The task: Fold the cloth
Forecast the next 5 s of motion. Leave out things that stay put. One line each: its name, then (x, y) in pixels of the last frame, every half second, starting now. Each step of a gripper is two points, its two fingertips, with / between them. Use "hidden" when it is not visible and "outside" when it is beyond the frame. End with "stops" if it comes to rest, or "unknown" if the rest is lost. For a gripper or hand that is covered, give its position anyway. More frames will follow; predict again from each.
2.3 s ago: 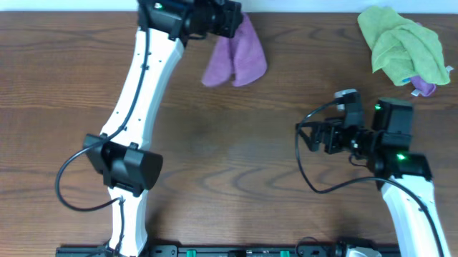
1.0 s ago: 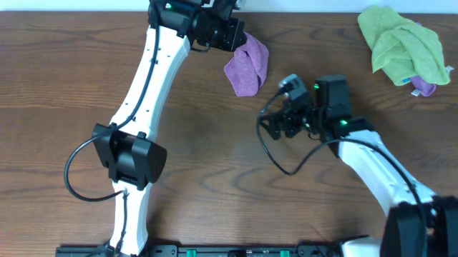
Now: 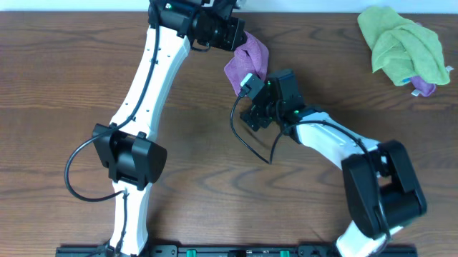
purple cloth: (248, 65) (246, 64) (243, 63) (242, 62) (242, 62) (239, 61) (239, 61) (238, 59) stops
robot's left gripper: (244, 40)/(244, 40) (243, 40)/(243, 40) (226, 40)/(226, 40) (220, 40)/(220, 40) (219, 40)/(220, 40) (212, 38)/(213, 38) stops
robot's right gripper: (241, 113)/(261, 89) (250, 96)/(261, 83) (267, 85)/(267, 85) (250, 104)/(267, 86) (243, 98)/(258, 80) (246, 89)/(263, 70) (245, 85)/(261, 68) (252, 76)/(269, 60) (255, 73)/(273, 56) (238, 78)/(256, 62) (242, 72)/(261, 54)

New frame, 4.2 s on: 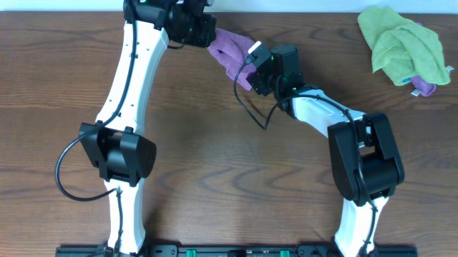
purple cloth: (237, 56) (237, 56) (237, 56) (239, 55) (239, 55) (239, 55) (238, 54) (237, 54) (241, 54) (251, 54) (255, 61)
robot's left gripper: (213, 37)/(213, 37) (214, 37)/(215, 37) (214, 36)/(215, 36) (214, 34)/(214, 34) (217, 33)/(217, 33) (217, 33)/(217, 33) (217, 33)/(217, 33) (217, 33)/(217, 33) (212, 35)/(213, 36) (208, 46)/(209, 46) (217, 47)/(218, 47)
robot's right gripper: (248, 74)/(267, 59) (238, 75)/(256, 59) (245, 73)/(264, 55) (255, 68)/(275, 49) (260, 67)/(281, 47) (257, 65)/(278, 46) (245, 69)/(265, 50) (250, 61)/(259, 52) (263, 46)/(263, 46) (292, 21)/(292, 21) (313, 31)/(313, 31)

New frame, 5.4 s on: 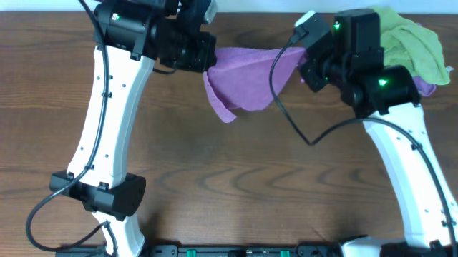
purple cloth: (249, 78) (254, 95) (306, 127) (291, 145) (295, 156) (271, 141) (207, 144) (217, 145) (234, 140) stops
robot's left gripper: (211, 64)/(212, 64) (204, 79)/(205, 79) (181, 101)/(182, 101) (171, 110)/(172, 110) (147, 90)/(148, 90) (147, 85)/(149, 84) (132, 83)/(135, 82) (127, 80)/(130, 80) (125, 83)/(134, 82) (163, 111)/(164, 111) (202, 138)/(203, 138)
robot's right gripper: (304, 56)/(304, 56) (313, 78)/(313, 78) (321, 104)/(321, 104) (314, 116)/(314, 116) (314, 136)/(314, 136) (267, 100)/(267, 100) (211, 114)/(211, 114) (216, 90)/(228, 73) (253, 97)/(279, 72) (291, 83)/(291, 83) (323, 101)/(323, 101)

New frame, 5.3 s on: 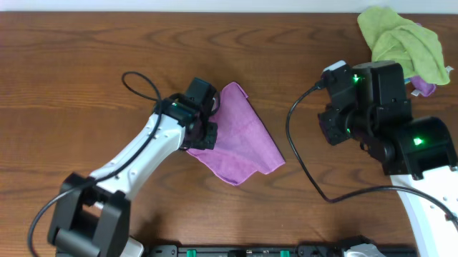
purple cloth: (234, 138) (234, 138) (233, 137) (230, 136) (230, 136) (230, 136) (230, 136) (229, 136) (214, 130) (202, 125) (201, 125)
robot's left gripper: (204, 141)/(204, 141) (203, 144)/(204, 144) (186, 131)/(186, 131) (165, 129)/(165, 129) (183, 118)/(183, 118) (194, 119)/(194, 119) (187, 127)/(188, 127) (184, 128)/(185, 128) (172, 104)/(172, 104) (159, 98)/(159, 98) (158, 98)/(159, 98)
robot's right gripper: (327, 110)/(327, 110) (327, 109)/(327, 109) (324, 111)/(324, 111) (323, 113)/(323, 113) (323, 116)/(323, 116) (323, 116)/(323, 116) (323, 116)/(323, 116) (323, 116)/(323, 116) (323, 116)/(323, 116) (289, 106)/(289, 106) (236, 93)/(236, 93)

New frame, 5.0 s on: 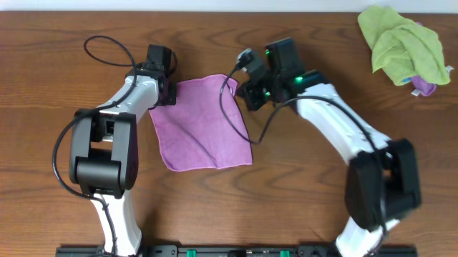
purple cloth: (201, 125) (201, 125) (201, 125) (201, 125) (201, 125) (201, 125) (202, 125) (215, 121) (217, 118) stops
robot's left gripper: (158, 98)/(159, 98) (160, 99)/(160, 99) (160, 99)/(161, 99) (160, 99)/(161, 99) (160, 99)/(161, 99) (160, 99)/(161, 99) (162, 99)/(162, 99) (175, 95)/(176, 95) (179, 91)/(179, 91) (176, 86)/(176, 86) (169, 87)/(170, 87)
robot's right gripper: (236, 93)/(236, 93) (226, 82)/(226, 82) (227, 87)/(227, 87) (231, 88)/(231, 88) (237, 84)/(237, 84) (235, 88)/(235, 88) (247, 80)/(247, 80) (258, 74)/(258, 74) (259, 69)/(259, 69) (249, 58)/(270, 47) (250, 58)/(274, 44)

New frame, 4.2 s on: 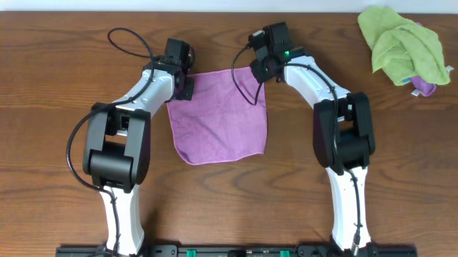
purple cloth: (218, 116) (218, 116) (218, 115) (218, 115) (215, 113) (205, 105) (201, 102) stops
robot's left gripper: (177, 90)/(178, 90) (171, 86)/(171, 86) (171, 89)/(172, 89) (173, 88)/(174, 88) (173, 85)/(173, 85) (157, 76)/(157, 76) (136, 74)/(165, 73) (111, 61)/(149, 58) (110, 143)/(147, 134) (142, 150)/(172, 140) (151, 158)/(177, 148)
robot's right gripper: (256, 69)/(264, 64) (250, 61)/(271, 49) (251, 57)/(276, 42) (254, 62)/(281, 47) (255, 65)/(282, 50) (258, 78)/(285, 63) (261, 78)/(288, 61) (301, 64)/(340, 43) (299, 142)/(333, 125) (251, 134)/(273, 127) (246, 131)/(266, 123)

